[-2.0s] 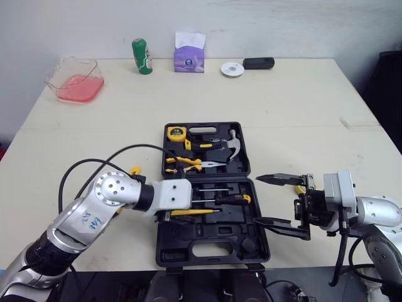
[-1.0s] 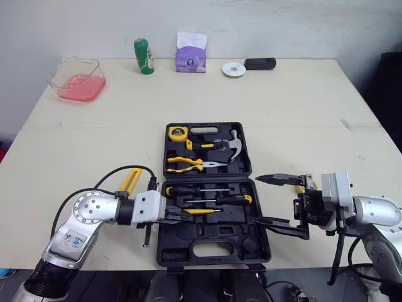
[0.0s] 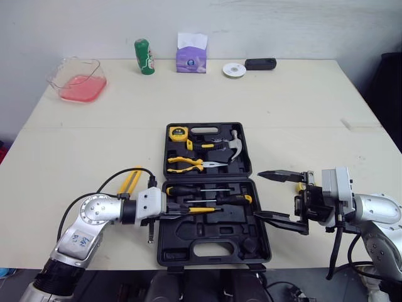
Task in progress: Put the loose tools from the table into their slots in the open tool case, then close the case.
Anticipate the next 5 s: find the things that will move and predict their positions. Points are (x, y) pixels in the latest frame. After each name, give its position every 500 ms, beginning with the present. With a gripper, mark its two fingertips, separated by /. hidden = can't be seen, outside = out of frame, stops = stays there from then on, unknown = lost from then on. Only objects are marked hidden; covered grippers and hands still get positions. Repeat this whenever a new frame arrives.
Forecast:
yellow voltage tester pen: (192, 211) (193, 211) (193, 212) (189, 213) (189, 214) (194, 213) (199, 212) (201, 212) (203, 213) (201, 213) (199, 213)
yellow utility knife: (127, 192) (128, 192) (127, 193) (121, 196) (119, 197) (126, 194) (133, 191) (135, 190) stops
yellow tape roll: (307, 187) (307, 187) (307, 187) (302, 185) (302, 184) (308, 188) (315, 192) (318, 194) (322, 195) (319, 194) (316, 192)
black plastic tool case: (211, 195) (212, 195) (212, 195) (208, 195) (208, 195) (213, 195) (218, 196) (220, 196) (223, 196) (220, 196) (218, 196)
left gripper: (190, 209)/(190, 213) (190, 206)/(190, 209) (178, 196)/(181, 204) (104, 170)/(117, 192) (19, 213)/(20, 217) (11, 217)/(12, 220) (18, 217)/(22, 221) (64, 198)/(82, 208) (108, 182)/(133, 193) (126, 184)/(148, 189) (133, 187)/(145, 191)
right gripper: (257, 174)/(253, 213) (256, 174)/(252, 213) (283, 169)/(275, 206) (365, 158)/(344, 186) outside outside outside outside (312, 159)/(301, 196) (292, 165)/(287, 206) (287, 170)/(283, 215)

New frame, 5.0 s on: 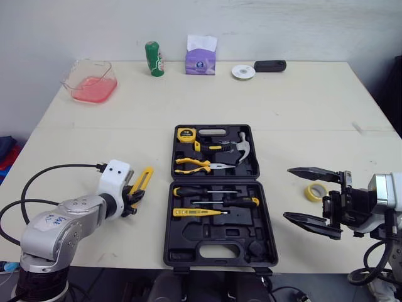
yellow utility knife: (136, 191) (134, 179) (162, 191) (211, 219) (218, 236) (216, 229) (217, 232) stops
left gripper: (133, 187)/(145, 191) (134, 172)/(144, 181) (164, 183)/(171, 196) (213, 210)/(216, 229) (216, 230)/(219, 246) (215, 223)/(217, 238) (214, 227)/(217, 242) (212, 228)/(215, 244) (215, 200)/(214, 237) (217, 220)/(217, 225) (219, 228)/(218, 232)
right gripper: (287, 170)/(283, 215) (286, 168)/(281, 211) (291, 173)/(287, 215) (301, 182)/(297, 226) (306, 194)/(304, 240) (308, 201)/(307, 246) (314, 206)/(312, 249) (317, 208)/(313, 251) (317, 215)/(314, 257) (315, 207)/(310, 248) (311, 206)/(307, 247)

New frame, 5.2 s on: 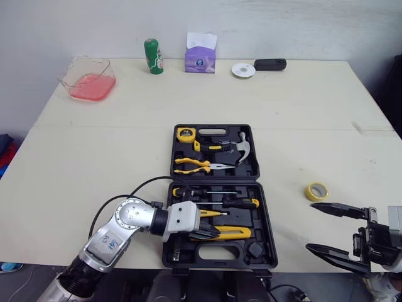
left gripper: (220, 232)/(219, 235) (219, 237)/(219, 240) (218, 234)/(217, 238) (210, 209)/(210, 214) (124, 184)/(139, 197) (60, 181)/(88, 194) (59, 179)/(88, 192) (147, 154)/(161, 186) (194, 164)/(198, 204) (201, 170)/(202, 214) (208, 176)/(207, 225)
right gripper: (310, 205)/(305, 246) (308, 206)/(305, 246) (306, 199)/(300, 239) (328, 187)/(315, 219) (382, 190)/(367, 216) (401, 198)/(393, 224) (395, 202)/(386, 228) (360, 189)/(345, 217) (321, 187)/(319, 219) (316, 186)/(313, 217) (310, 186)/(308, 215)

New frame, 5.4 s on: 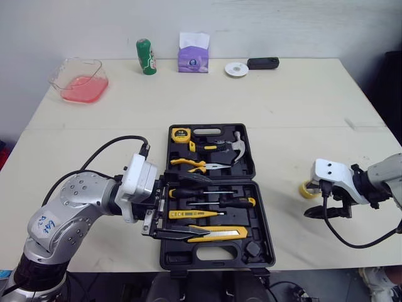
yellow tape roll: (310, 189) (307, 193) (277, 202) (253, 233) (257, 244) (259, 248) (259, 249) (259, 249) (259, 250) (256, 249) (249, 246)
left gripper: (213, 181)/(210, 233) (212, 186)/(210, 236) (200, 193)/(198, 240) (190, 200)/(191, 247) (184, 203)/(187, 248) (181, 204)/(185, 248) (180, 204)/(184, 248) (180, 205)/(182, 247) (179, 205)/(181, 248) (177, 207)/(179, 249) (160, 196)/(168, 231)
right gripper: (306, 186)/(304, 214) (304, 189)/(304, 201) (277, 203)/(277, 214) (256, 234)/(258, 246) (258, 242)/(261, 254) (259, 242)/(264, 258) (258, 237)/(267, 259) (257, 232)/(269, 260) (251, 246)/(256, 260) (246, 253)/(246, 257) (240, 244)/(240, 249)

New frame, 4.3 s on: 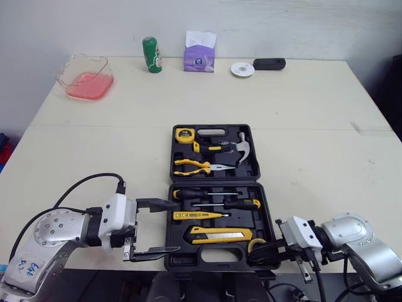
yellow voltage tester pen: (200, 215) (194, 215) (191, 215) (193, 213) (194, 211) (196, 210) (199, 211) stops
yellow utility knife: (218, 235) (212, 234) (209, 233) (211, 231) (212, 230) (213, 229) (217, 230) (220, 231) stops
yellow tape roll: (259, 250) (252, 247) (250, 246) (253, 246) (253, 244) (254, 244) (258, 244) (263, 244) stops
black plastic tool case: (219, 198) (212, 198) (210, 197) (212, 196) (213, 194) (214, 193) (217, 193) stops
left gripper: (179, 205)/(181, 248) (168, 202)/(173, 241) (146, 184)/(155, 209) (137, 172)/(145, 184) (155, 175)/(159, 183) (168, 178)/(169, 181) (162, 179)/(163, 183) (157, 181)/(158, 184) (168, 161)/(168, 164) (176, 154)/(176, 157) (180, 160)/(180, 163)
right gripper: (247, 255)/(247, 260) (242, 248)/(243, 253) (250, 215)/(251, 219) (263, 179)/(263, 182) (257, 178)/(257, 181) (254, 176)/(254, 180) (262, 175)/(262, 178) (271, 173)/(271, 176) (266, 162)/(266, 166) (259, 157)/(260, 160) (252, 159)/(253, 163)

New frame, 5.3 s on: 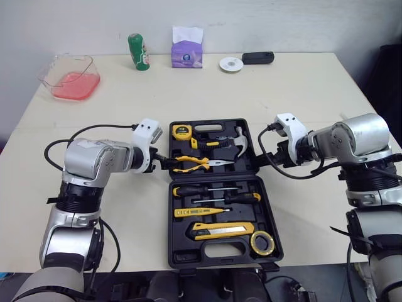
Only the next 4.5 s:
yellow voltage tester pen: (201, 212) (202, 211) (202, 207) (200, 190) hidden hidden hidden hidden hidden hidden
yellow utility knife: (220, 230) (220, 230) (220, 225) (217, 207) (210, 201) (203, 197) hidden hidden hidden hidden
yellow tape roll: (262, 243) (262, 242) (261, 238) (256, 220) (247, 215) (237, 212) hidden hidden hidden hidden
black plastic tool case: (220, 193) (220, 192) (220, 187) (218, 165) (212, 169) (204, 181) (202, 185) (203, 185) (203, 185) (206, 187)
left gripper: (179, 162)/(179, 165) (180, 161)/(180, 165) (181, 156)/(180, 162) (180, 139)/(178, 147) (168, 139)/(170, 156) (153, 144)/(159, 172) (144, 150)/(150, 175) (137, 157)/(143, 169) (147, 162)/(150, 166) (159, 175)/(159, 178)
right gripper: (251, 160)/(251, 164) (251, 158)/(252, 162) (252, 153)/(253, 158) (253, 137)/(254, 143) (255, 144)/(254, 155) (257, 157)/(254, 173) (263, 169)/(260, 184) (272, 180)/(268, 190) (265, 187)/(264, 192) (256, 188)/(256, 192)

